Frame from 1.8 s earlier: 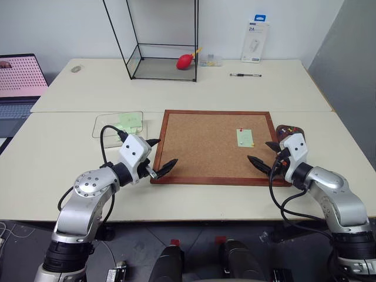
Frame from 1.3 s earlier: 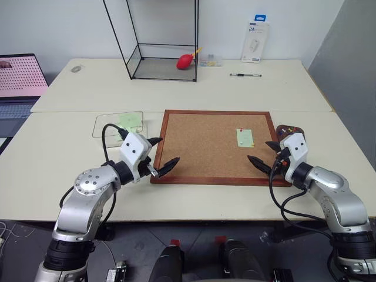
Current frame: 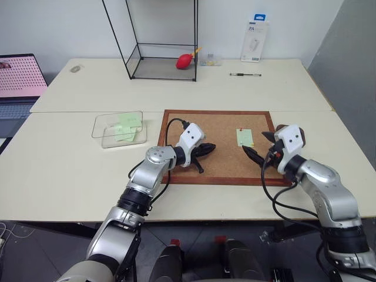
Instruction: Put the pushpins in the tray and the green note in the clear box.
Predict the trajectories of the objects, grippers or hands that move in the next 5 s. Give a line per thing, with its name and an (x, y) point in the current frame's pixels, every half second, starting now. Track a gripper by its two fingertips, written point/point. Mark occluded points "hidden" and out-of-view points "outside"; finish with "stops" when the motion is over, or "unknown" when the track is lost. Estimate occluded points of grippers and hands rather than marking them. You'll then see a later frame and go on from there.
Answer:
left gripper: (216, 145)/(216, 147) (215, 152)/(215, 153) (214, 153)/(214, 155) (214, 153)/(214, 155) (214, 153)/(214, 155) (213, 153)/(213, 155) stops
right gripper: (242, 146)/(261, 132) (237, 125)/(256, 117) (237, 129)/(247, 125) (238, 129)/(244, 127) (238, 127)/(241, 126) (239, 123)/(242, 122) (249, 124)/(251, 123) (263, 128)/(266, 126) (278, 133)/(281, 130) (267, 138)/(281, 130) (250, 143)/(267, 134)

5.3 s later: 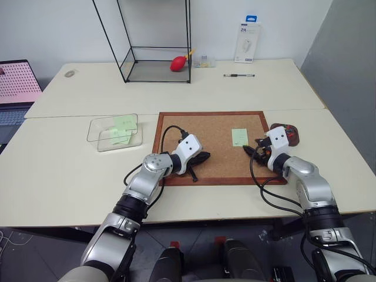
yellow pushpin: (246, 145) hidden hidden hidden hidden hidden (287, 136) (287, 136) (287, 136) (288, 136) (292, 137)
green note: (240, 137) (240, 138) (240, 138) (240, 138) (239, 138) (239, 138) (238, 138) (238, 138) (238, 136) (236, 129) (234, 130)
left gripper: (210, 153)/(210, 155) (210, 154)/(210, 155) (210, 154)/(210, 155) (210, 154)/(210, 155) (210, 154)/(210, 155) (209, 154)/(209, 155) (209, 154)/(209, 155) (208, 154)/(208, 155) (207, 153)/(207, 154) (204, 145)/(205, 148) (204, 124)/(212, 136)
right gripper: (243, 146)/(255, 140) (243, 141)/(249, 137) (241, 136)/(243, 134) (269, 133)/(271, 132) (280, 139)/(286, 134) (267, 141)/(279, 131) (236, 143)/(250, 135) (232, 144)/(240, 139) (231, 140)/(233, 138) (233, 128)/(234, 126) (229, 129)/(231, 127)

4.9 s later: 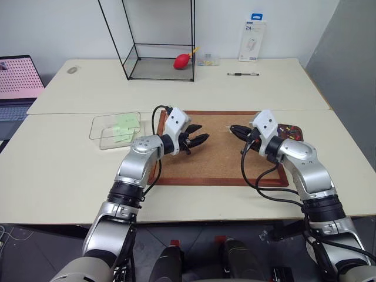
green note: (234, 129) (233, 132) (229, 134) (227, 135) (227, 136) (226, 140) (222, 135) (218, 131) (175, 123) (132, 115) (118, 121)
left gripper: (202, 126)/(209, 135) (213, 121)/(222, 141) (224, 124)/(231, 143) (223, 133)/(228, 142) (226, 137)/(227, 139) (224, 141)/(224, 142) (218, 136)/(219, 137) (213, 133)/(214, 135) (172, 124)/(173, 125) (131, 115)/(132, 116) (112, 112)/(118, 117)
right gripper: (230, 128)/(231, 126) (227, 131)/(229, 129) (223, 131)/(224, 130) (223, 131)/(224, 129) (224, 129)/(228, 131) (234, 121)/(246, 135) (258, 129)/(268, 130) (278, 136)/(285, 126) (241, 141)/(248, 126) (203, 147)/(211, 126) (196, 155)/(203, 134)

